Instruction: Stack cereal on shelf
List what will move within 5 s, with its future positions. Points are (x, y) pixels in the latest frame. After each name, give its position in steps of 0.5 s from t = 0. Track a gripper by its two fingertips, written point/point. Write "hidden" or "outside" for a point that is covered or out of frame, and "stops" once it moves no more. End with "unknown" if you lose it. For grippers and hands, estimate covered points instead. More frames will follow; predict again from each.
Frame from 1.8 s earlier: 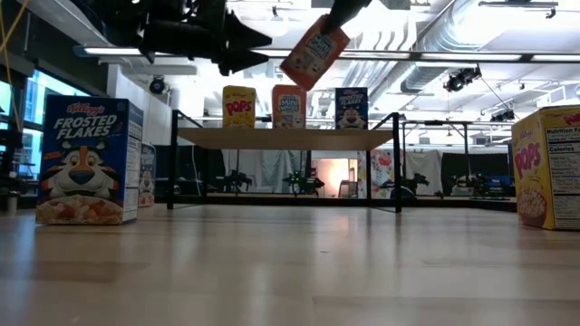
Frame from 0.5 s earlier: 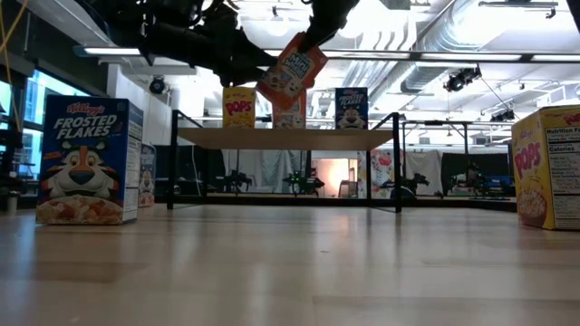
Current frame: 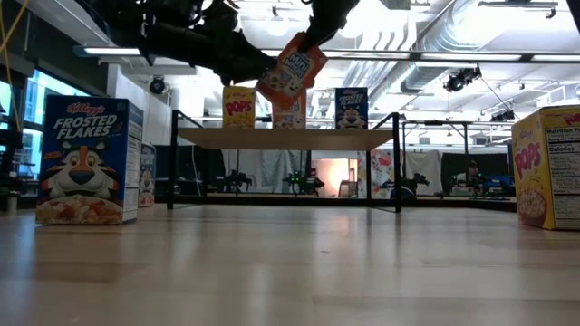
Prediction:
orange Mini Wheats cereal box: (291, 72) (290, 68) (290, 68) (289, 68) (289, 68) (287, 68) (283, 64) (283, 65) (288, 77) (291, 86) (293, 95)
robot's left gripper: (273, 74)/(276, 64) (273, 72)/(276, 64) (274, 72)/(276, 65) (273, 72)/(276, 65) (273, 72)/(276, 65) (272, 73)/(274, 65) (262, 66)/(265, 59) (272, 75)/(275, 66) (279, 87)/(282, 78) (278, 95)/(283, 86) (279, 100)/(287, 93)
robot's right gripper: (300, 50)/(299, 53) (297, 46)/(296, 50) (297, 46)/(296, 50) (297, 48)/(297, 51) (297, 49)/(298, 52) (297, 27)/(299, 33) outside outside outside outside outside

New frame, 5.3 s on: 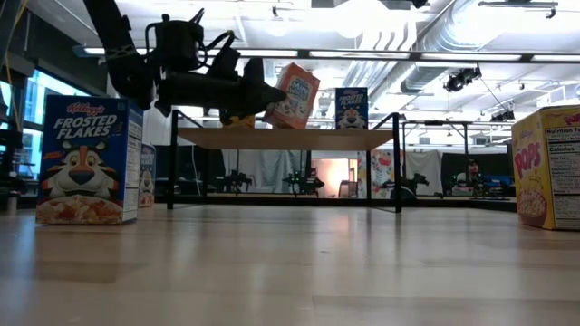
robot's left gripper: (277, 103)/(286, 96) (278, 104)/(286, 97) (278, 106)/(288, 99) (276, 106)/(286, 98) (276, 109)/(286, 101) (278, 109)/(287, 99) (275, 108)/(285, 96) (268, 79)/(277, 67) (267, 38)/(271, 21) (280, 55)/(283, 39) (279, 79)/(286, 65)

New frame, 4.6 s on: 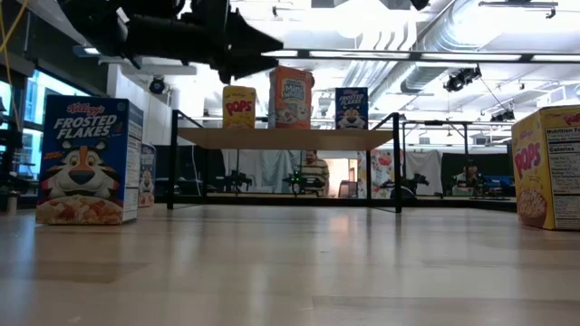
robot's left gripper: (279, 62)/(283, 47) (284, 87)/(291, 74) (290, 99)/(304, 90) (283, 106)/(297, 99) (291, 97)/(304, 87) (298, 90)/(311, 80) (298, 106)/(312, 95) (304, 112)/(319, 104) (301, 112)/(316, 105) (300, 112)/(314, 105) (302, 96)/(315, 87)

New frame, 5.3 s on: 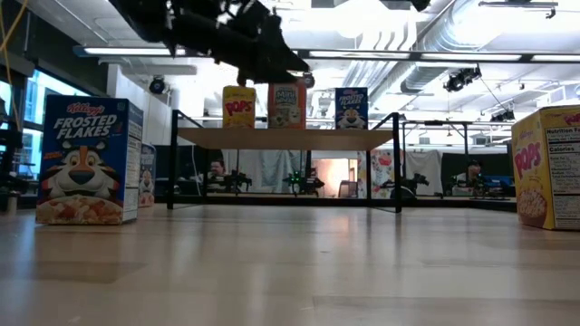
robot's left gripper: (296, 79)/(308, 70) (259, 70)/(272, 65) (258, 102)/(272, 103) (267, 108)/(281, 109) (258, 82)/(272, 83) (212, 40)/(230, 36) (155, 77)/(178, 76) (130, 99)/(154, 100) (132, 98)/(154, 101) (125, 110)/(151, 111) (118, 123)/(146, 126)
robot's right gripper: outside outside outside/(379, 0) outside/(379, 0) outside/(380, 2) outside/(381, 3) outside/(380, 6) outside/(374, 20) (371, 10)/(368, 31) stops

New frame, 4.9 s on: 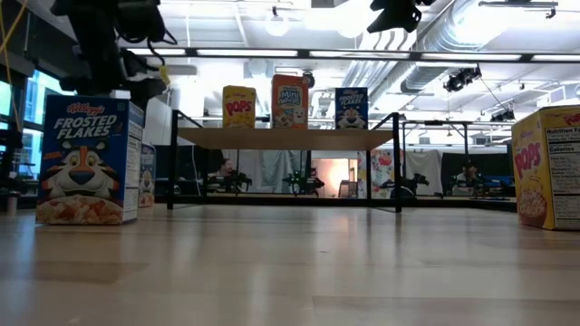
blue Frosted Flakes cereal box: (135, 175) (135, 175) (135, 175) (135, 175) (135, 175) (135, 175) (135, 175) (135, 175) (136, 166) (138, 150) (140, 135)
robot's left gripper: (116, 123)/(142, 127) (133, 124)/(160, 124) (129, 137)/(157, 139) (121, 142)/(149, 146) (122, 146)/(151, 148) (122, 150)/(149, 152) (124, 150)/(146, 153) (125, 151)/(144, 153) (125, 146)/(140, 148) (130, 135)/(144, 134) (128, 114)/(142, 112)

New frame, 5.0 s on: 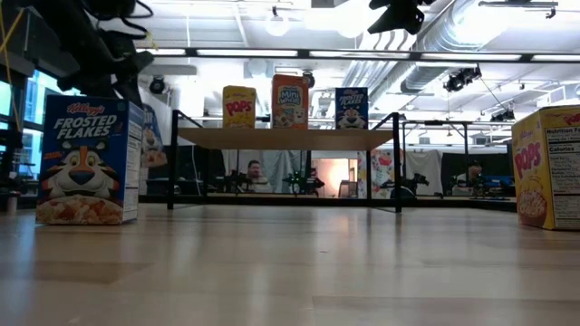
blue Frosted Flakes cereal box: (140, 135) (138, 96) (147, 82) (176, 51) (211, 38) (244, 38) (279, 44) (305, 60) (314, 73) (321, 68) (328, 56)
robot's left gripper: (128, 114)/(142, 112) (129, 71)/(142, 68) (137, 64)/(146, 61) (163, 35)/(168, 26) (197, 21)/(198, 10) (230, 19)/(230, 5) (266, 17)/(266, 1) (287, 38)/(287, 22) (294, 56)/(296, 44) (301, 47)/(303, 36) (306, 30)/(309, 18)
robot's right gripper: (370, 9)/(368, 32) (367, 14)/(368, 34) (367, 15)/(368, 35) (364, 13)/(367, 34) (364, 9)/(365, 31) (366, 1)/(366, 30) (361, 4)/(359, 33) (347, 1)/(333, 29) (329, 12)/(318, 37) stops

